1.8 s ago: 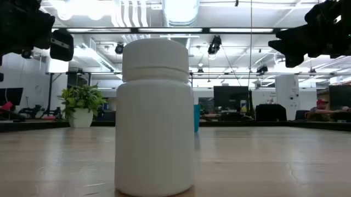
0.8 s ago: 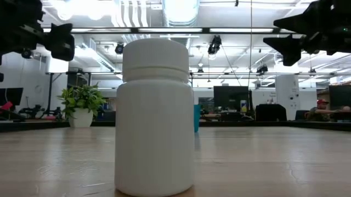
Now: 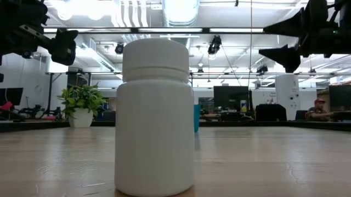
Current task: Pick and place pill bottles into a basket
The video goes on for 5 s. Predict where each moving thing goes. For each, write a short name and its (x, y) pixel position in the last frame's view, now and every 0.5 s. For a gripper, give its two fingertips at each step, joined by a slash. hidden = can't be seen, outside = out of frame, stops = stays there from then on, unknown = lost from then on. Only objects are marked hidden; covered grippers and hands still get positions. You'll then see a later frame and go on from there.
robot's left gripper: (76, 37)/(45, 18) (77, 36)/(46, 18) (79, 45)/(49, 27) (79, 46)/(49, 28) (79, 47)/(49, 30) (79, 51)/(50, 34) (79, 52)/(50, 36) (79, 54)/(50, 38) (79, 56)/(50, 39) (80, 61)/(51, 45) (80, 61)/(51, 45)
robot's right gripper: (262, 30)/(258, 51) (258, 2)/(251, 25) (235, 3)/(233, 20) (214, 16)/(213, 28) (204, 31)/(202, 42) (193, 47)/(191, 56) (179, 56)/(178, 67) (177, 71)/(176, 80) (176, 73)/(175, 81) (175, 74)/(173, 80) (177, 80)/(176, 85)

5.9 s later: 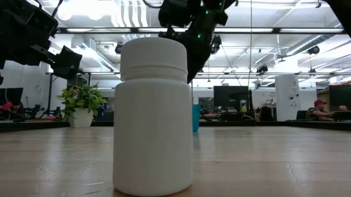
robot's right gripper: (175, 95)/(174, 98) (174, 100)/(173, 102) (174, 101)/(173, 102) (175, 102)/(174, 104) (175, 106)/(174, 107) (175, 109)/(174, 110) (173, 109)/(173, 110) (174, 110)/(173, 111) (176, 112)/(175, 112) (173, 98)/(173, 100) (167, 72)/(167, 74)

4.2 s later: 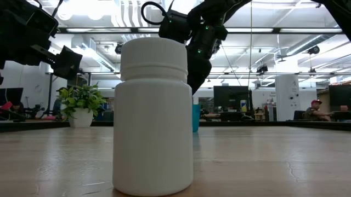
robot's right gripper: (176, 110)/(176, 111) (169, 86)/(169, 89) (171, 70)/(172, 72) (180, 76)/(181, 78) (183, 87)/(184, 89) (183, 93)/(184, 94) (181, 95)/(182, 96) (182, 100)/(183, 101) (184, 105)/(185, 106) (181, 114)/(183, 115) (184, 112)/(185, 113)

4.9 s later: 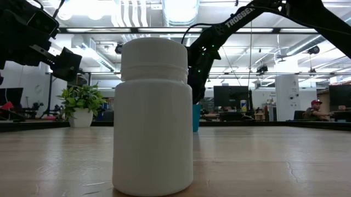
robot's right gripper: (184, 112)/(185, 113) (184, 113)/(186, 114) (183, 112)/(185, 114) (182, 107)/(184, 109) (182, 86)/(184, 90) (172, 62)/(171, 70) (173, 56)/(172, 66) (175, 23)/(173, 32) (204, 15)/(201, 24) (219, 14)/(215, 22) (223, 34)/(219, 40)

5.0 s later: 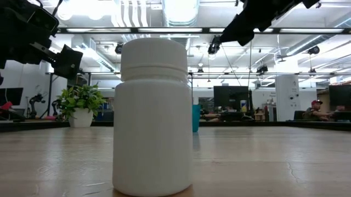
robot's left gripper: (81, 59)/(52, 42) (98, 51)/(74, 37) (126, 54)/(107, 43) (129, 48)/(110, 37) (130, 51)/(112, 40) (145, 63)/(129, 53) (165, 66)/(152, 58) (172, 82)/(162, 80) (173, 73)/(165, 68) (173, 72)/(165, 67) (179, 88)/(171, 84)
robot's right gripper: (223, 34)/(219, 40) (221, 31)/(217, 40) (229, 53)/(226, 61) (236, 48)/(232, 55) (257, 30)/(250, 38) (267, 32)/(259, 40) (267, 35)/(260, 43) (268, 36)/(260, 44) (268, 39)/(260, 47) stops

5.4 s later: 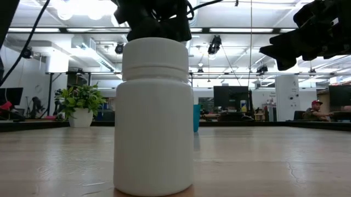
robot's left gripper: (182, 88)/(174, 83) (182, 94)/(174, 89) (181, 95)/(173, 91) (182, 97)/(173, 93) (181, 102)/(173, 99) (184, 114)/(177, 113) (184, 108)/(176, 106) (182, 108)/(175, 106) (180, 109)/(175, 106) (179, 107)/(175, 105) (182, 78)/(178, 76)
robot's right gripper: (268, 42)/(260, 50) (269, 42)/(260, 50) (269, 43)/(260, 51) (269, 45)/(261, 53) (269, 45)/(261, 53) (269, 46)/(261, 54) (269, 47)/(261, 55) stops

